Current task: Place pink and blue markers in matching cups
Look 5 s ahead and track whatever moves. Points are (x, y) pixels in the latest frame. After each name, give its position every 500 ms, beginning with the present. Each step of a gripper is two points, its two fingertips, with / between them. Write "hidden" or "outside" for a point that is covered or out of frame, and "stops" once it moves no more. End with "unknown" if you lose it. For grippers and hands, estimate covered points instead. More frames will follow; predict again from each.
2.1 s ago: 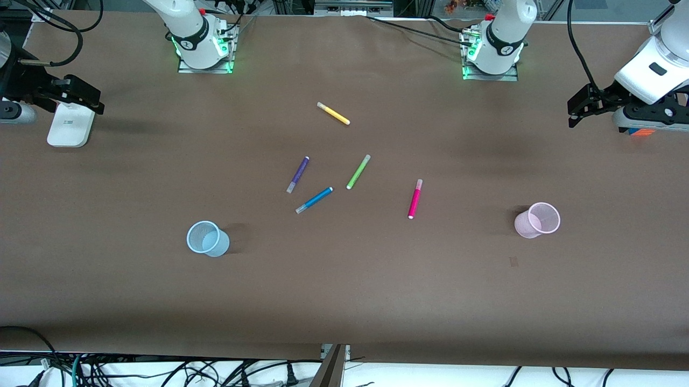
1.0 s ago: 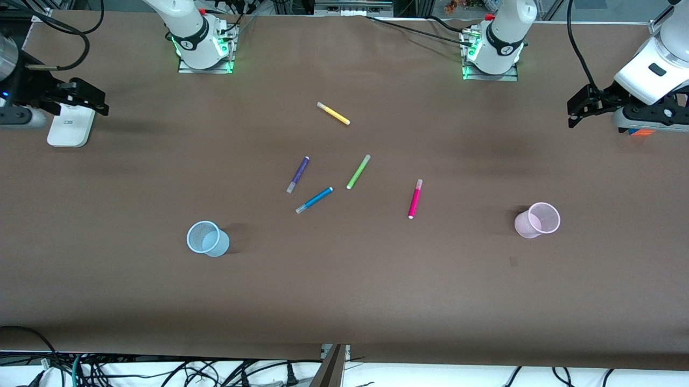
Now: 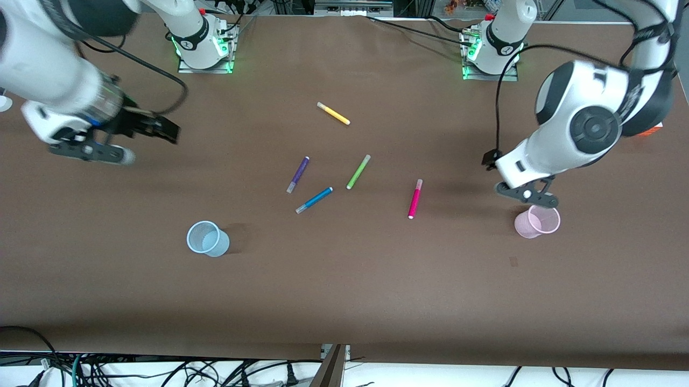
blue marker: (314, 200) (314, 200) (314, 200) (314, 200) (315, 203) (316, 205) (306, 205) (275, 204) (230, 207) (202, 209) (201, 213)
robot's left gripper: (491, 166)/(525, 175) (469, 180)/(500, 191) (464, 179)/(496, 190) (444, 174)/(474, 184) (427, 179)/(453, 189) (410, 175)/(435, 187) (415, 179)/(430, 189) (420, 183)/(424, 186) (455, 181)/(459, 184) (528, 181)/(532, 186) (591, 196)/(594, 202)
robot's right gripper: (134, 134)/(173, 140) (210, 158)/(240, 175) (265, 178)/(287, 198) (288, 186)/(306, 207) (302, 193)/(318, 213) (311, 204)/(316, 211) (304, 211)/(308, 215) (266, 207)/(270, 211) (223, 211)/(226, 215) (197, 212)/(200, 216) (202, 214)/(205, 218)

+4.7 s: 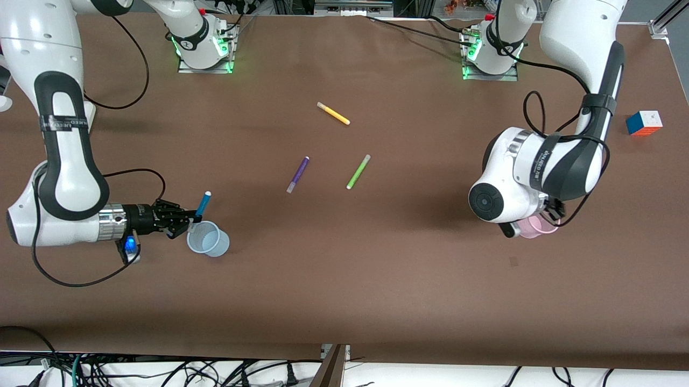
blue marker: (199, 211) (201, 215) (204, 219) (207, 227) (209, 234) stops
pink marker: hidden hidden (571, 201) (556, 211) (544, 220) hidden (541, 220) stops
robot's left gripper: (557, 188)/(561, 194) (595, 188)/(599, 193) (586, 193)/(589, 198) (574, 192)/(581, 206) (552, 186)/(571, 213) (549, 181)/(581, 203) (561, 189)/(599, 203) (579, 191)/(623, 205) (575, 157)/(621, 160) (572, 150)/(616, 153) (574, 149)/(618, 152)
robot's right gripper: (198, 214)/(201, 217) (203, 216)/(205, 220) (203, 223)/(205, 226) (203, 224)/(206, 229) (201, 222)/(206, 233) (171, 208)/(187, 224) (120, 149)/(155, 161) (100, 94)/(142, 105) (107, 122)/(147, 132) (99, 123)/(139, 133) (74, 115)/(116, 122)

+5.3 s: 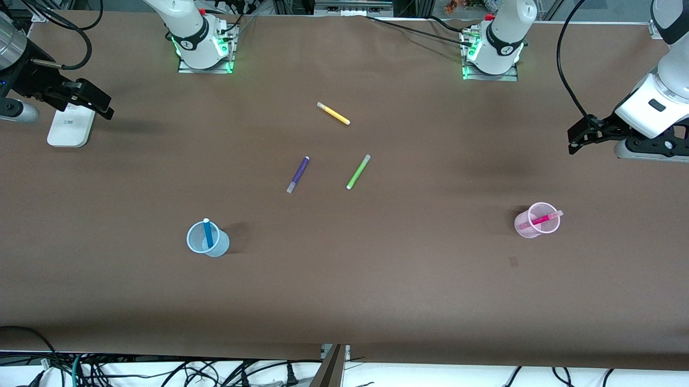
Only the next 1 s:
robot's right gripper: (66, 108)/(109, 115) (80, 107)/(122, 113) (79, 107)/(122, 113)

